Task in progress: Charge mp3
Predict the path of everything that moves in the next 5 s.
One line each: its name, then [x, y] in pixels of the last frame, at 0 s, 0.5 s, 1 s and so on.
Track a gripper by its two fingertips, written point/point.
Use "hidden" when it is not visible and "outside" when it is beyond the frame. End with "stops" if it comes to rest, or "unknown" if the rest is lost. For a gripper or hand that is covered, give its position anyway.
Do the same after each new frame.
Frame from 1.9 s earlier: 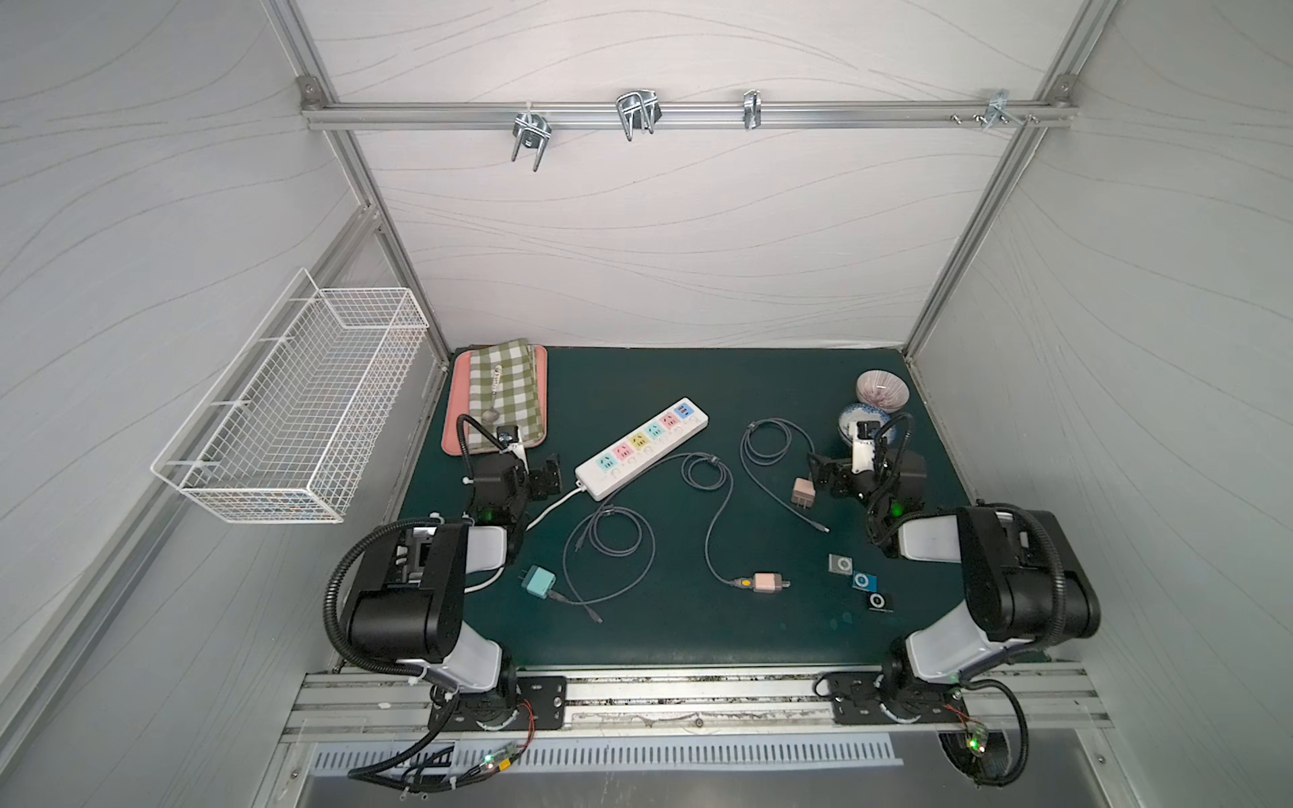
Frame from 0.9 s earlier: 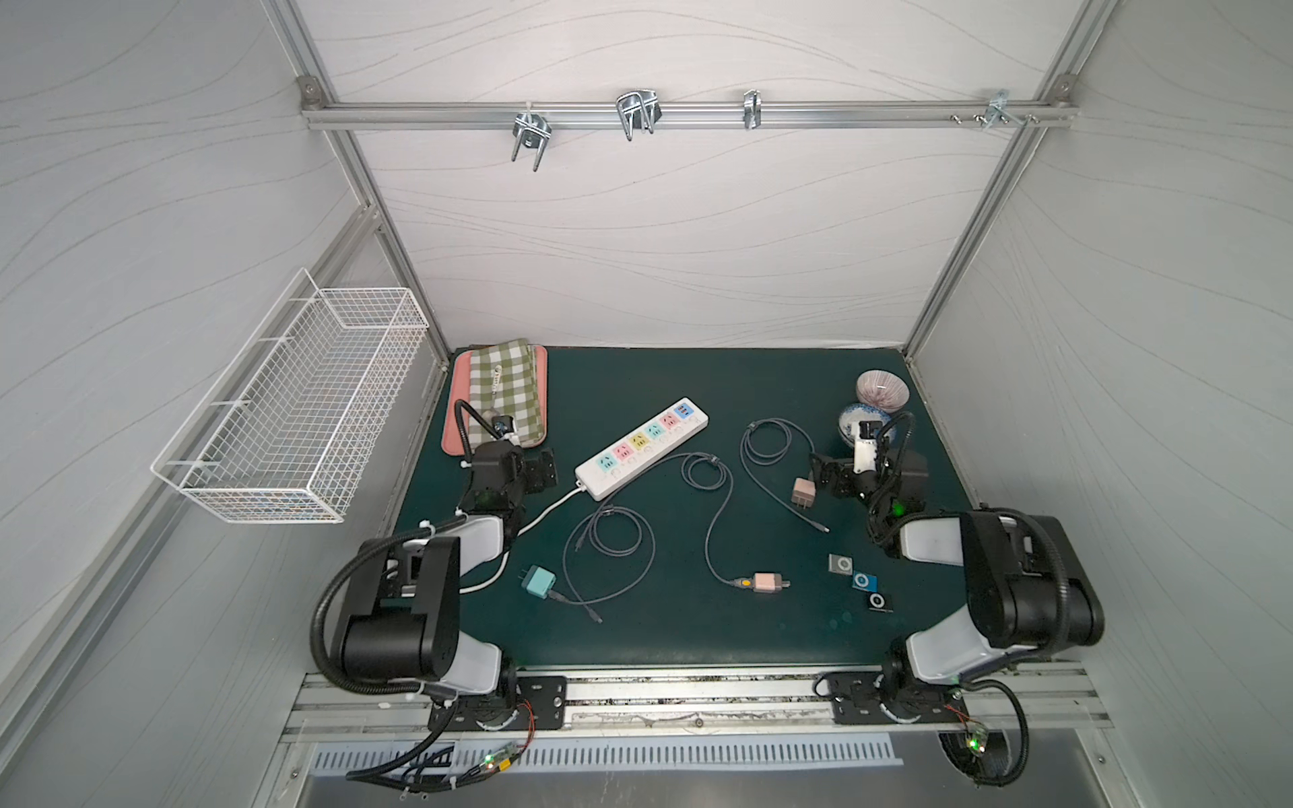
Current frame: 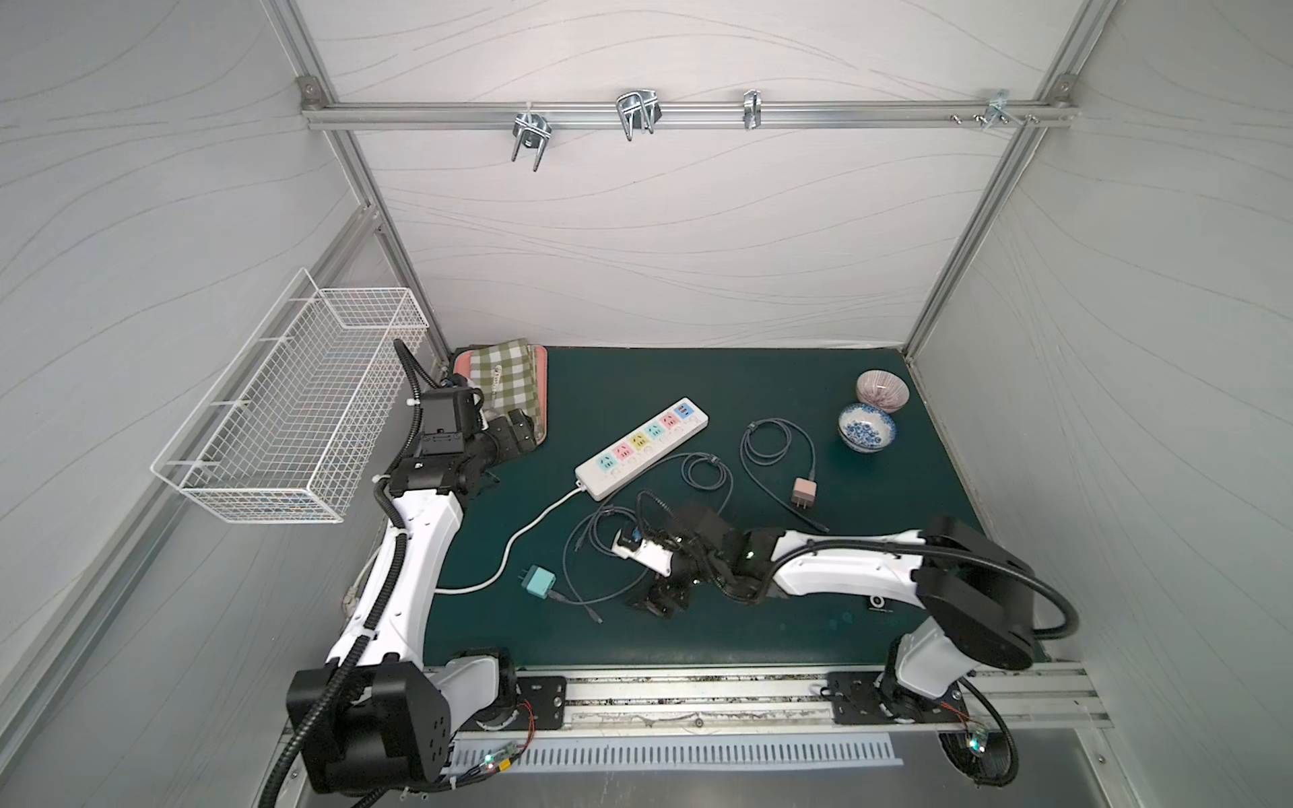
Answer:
teal charger plug: [537, 582] [537, 582] [537, 582] [539, 583] [553, 565] [612, 461] [676, 425] [685, 446] [679, 464] stops
grey cable of teal charger: [604, 551] [604, 551] [604, 550] [607, 549] [611, 544] [618, 525] [653, 506] stops
left gripper: [535, 432]/[525, 414] [529, 428]/[518, 410] [527, 425]/[517, 407] [525, 418]/[515, 400] [527, 407]/[517, 389] [535, 382]/[529, 364] [606, 407]/[614, 393] [653, 455]/[658, 445] [670, 476]/[672, 463] stops
right gripper: [640, 610]/[626, 596] [589, 631]/[581, 616] [561, 615]/[559, 598] [555, 605]/[555, 588] [569, 577]/[569, 563] [626, 473]/[626, 459] [688, 435]/[690, 423] [697, 456]/[699, 444] [691, 472]/[693, 460] stops

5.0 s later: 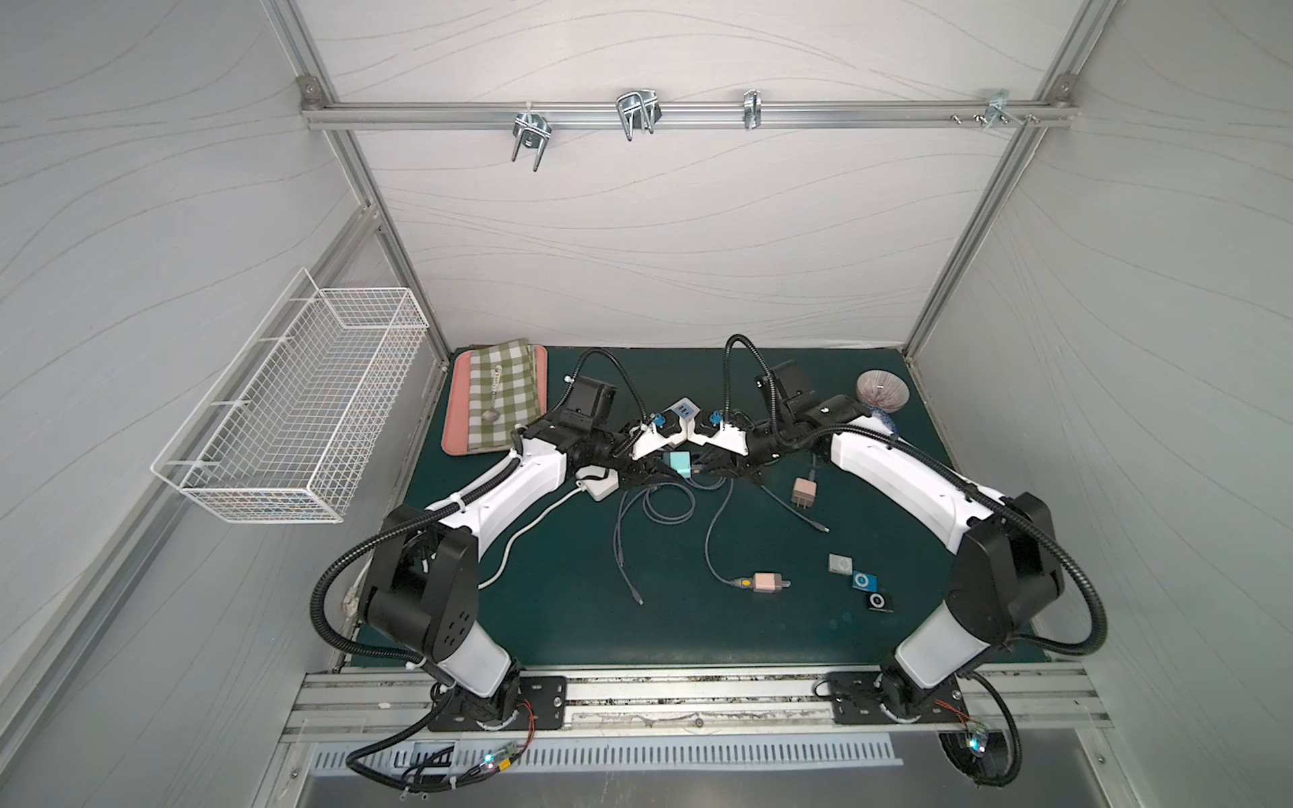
teal charger plug: [679, 465] [681, 439] [683, 425] [683, 425] [682, 421] [673, 417] [664, 419] [655, 420] stops
left gripper: [677, 475]/[677, 459] [684, 449]/[678, 433] [687, 436]/[679, 419] [687, 437]/[679, 419] [686, 434]/[678, 417] [676, 432]/[666, 415] [659, 437]/[651, 423] stops
right gripper: [691, 473]/[693, 461] [720, 445]/[718, 431] [712, 430]/[711, 419] [695, 429]/[695, 419] [689, 427]/[689, 415] [679, 423]/[679, 411] [669, 425]/[669, 412] [659, 429]/[657, 416] stops

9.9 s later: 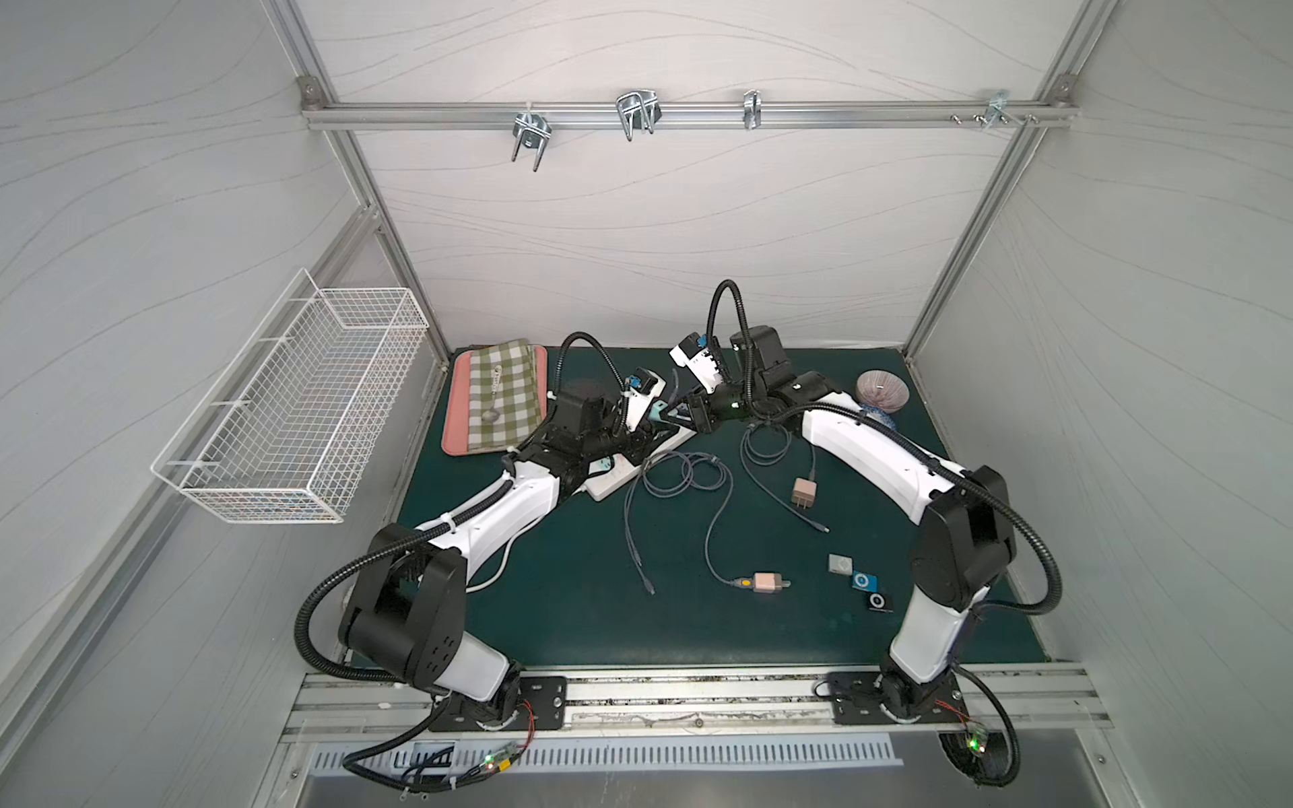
teal charger plug: [657, 410] [645, 422] [633, 434] [636, 438] [698, 409] [764, 371] [776, 360] [753, 377] [759, 373] [777, 355] [723, 393]
white power strip: [640, 448] [640, 448] [640, 448] [640, 448] [640, 448] [640, 448] [640, 448] [639, 450] [631, 463] [616, 479] [616, 481]
grey cable of teal charger: [659, 473] [659, 479] [659, 486] [659, 487] [669, 474] [698, 450] [713, 439] [691, 441] [693, 445] [705, 450] [677, 458]
left gripper: [673, 428]/[661, 410] [629, 425]/[624, 411] [585, 423]/[587, 412] [586, 441]/[591, 431] [608, 466]/[620, 455] [626, 467]/[643, 455] [635, 463]/[653, 450] [642, 467]/[657, 452] [628, 481]/[644, 471] [614, 491]/[630, 482] [624, 464]/[638, 451]
right gripper: [665, 422]/[661, 408] [653, 431]/[650, 417] [641, 441]/[639, 426] [644, 444]/[642, 430] [706, 416]/[704, 402] [772, 378]/[772, 365] [785, 367]/[785, 353] [761, 383]/[761, 370] [767, 380]/[767, 367] [785, 363]/[785, 349] [731, 400]/[729, 387]

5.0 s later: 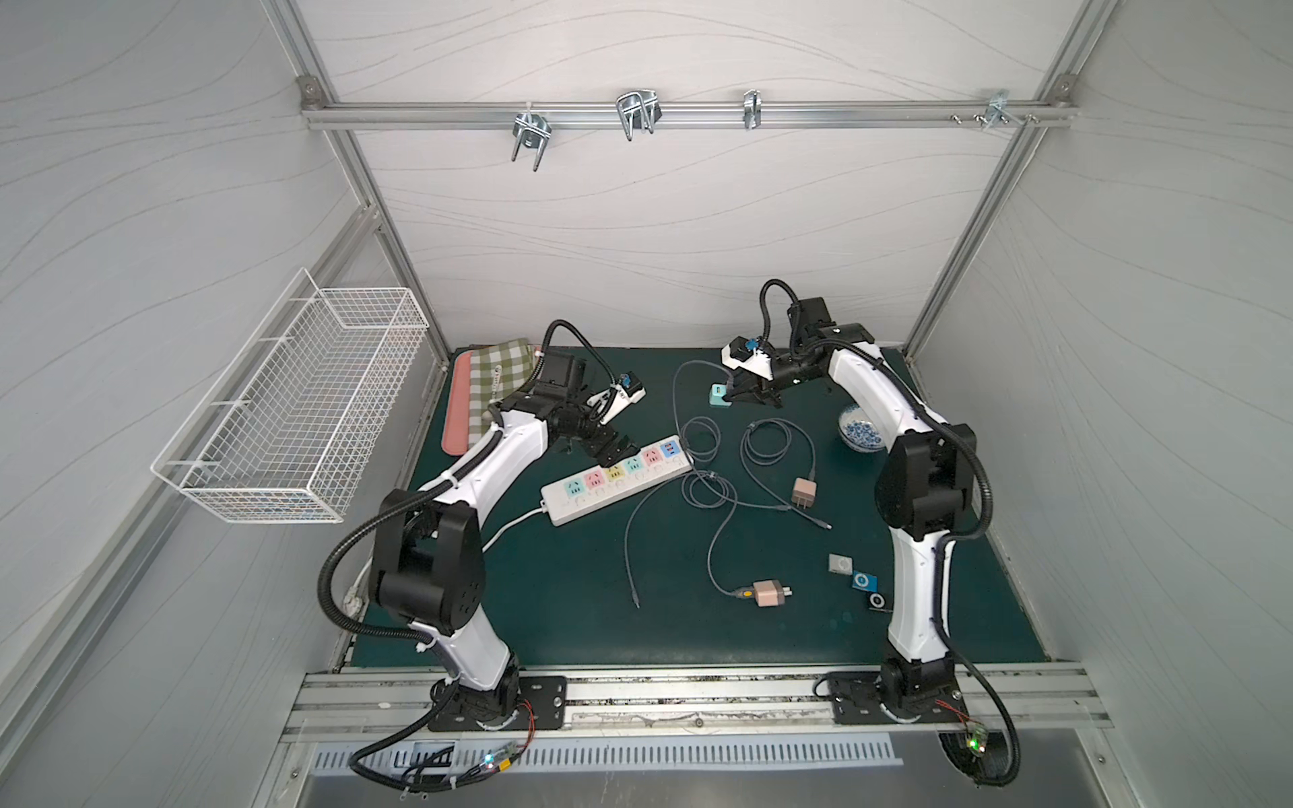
teal charger plug: [719, 396] [695, 422] [665, 442] [658, 445] [655, 446] [650, 451] stops
left gripper: [624, 463]/[638, 448] [611, 462]/[626, 448] [600, 461]/[616, 445] [596, 466]/[613, 449] [594, 472]/[612, 454] [593, 477]/[611, 457] [589, 485]/[610, 464] [604, 483]/[625, 461] [629, 473]/[647, 453] stops
right gripper: [727, 402]/[725, 390] [703, 427]/[701, 415] [673, 446]/[669, 434] [666, 449]/[662, 437] [663, 450]/[659, 438] [658, 455]/[654, 442] stops

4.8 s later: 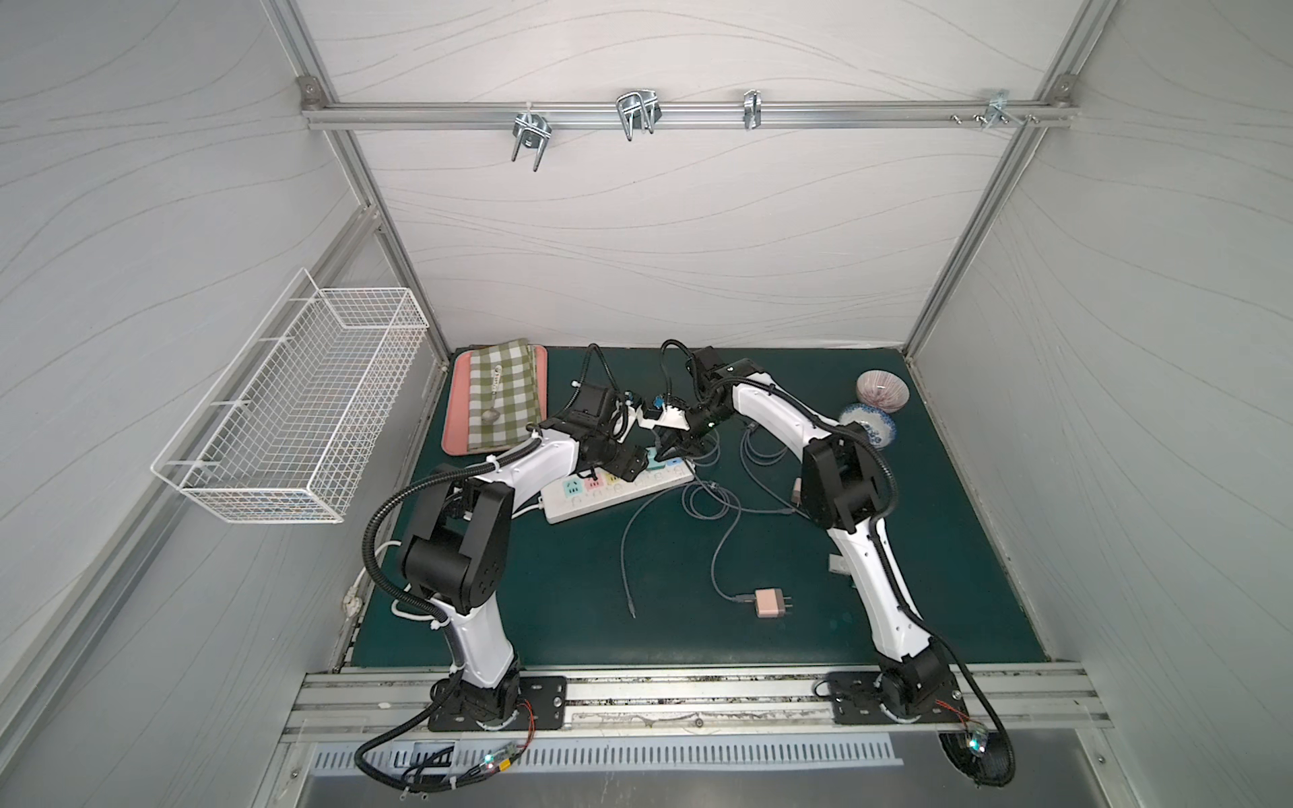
grey cable of teal charger: [665, 475] [665, 475] [665, 475] [665, 475] [667, 477] [667, 477] [667, 477] [667, 478] [668, 476] [674, 465] [673, 448]
left gripper: [632, 481]/[649, 463] [622, 477]/[638, 454] [608, 462]/[622, 439] [609, 449]/[621, 425] [642, 430]/[657, 416] [658, 439]/[673, 421] [636, 442]/[653, 424] [627, 442]/[645, 424] [622, 435]/[642, 417] [630, 437]/[649, 422] [640, 432]/[659, 420]
right gripper: [659, 461]/[655, 448] [659, 463]/[655, 450] [660, 465]/[656, 452] [684, 463]/[677, 449] [760, 475]/[752, 465] [724, 475]/[716, 465] [701, 483]/[691, 474] [699, 486]/[688, 478] [698, 478]/[691, 472] [693, 436]/[688, 430] [687, 404]/[683, 398]

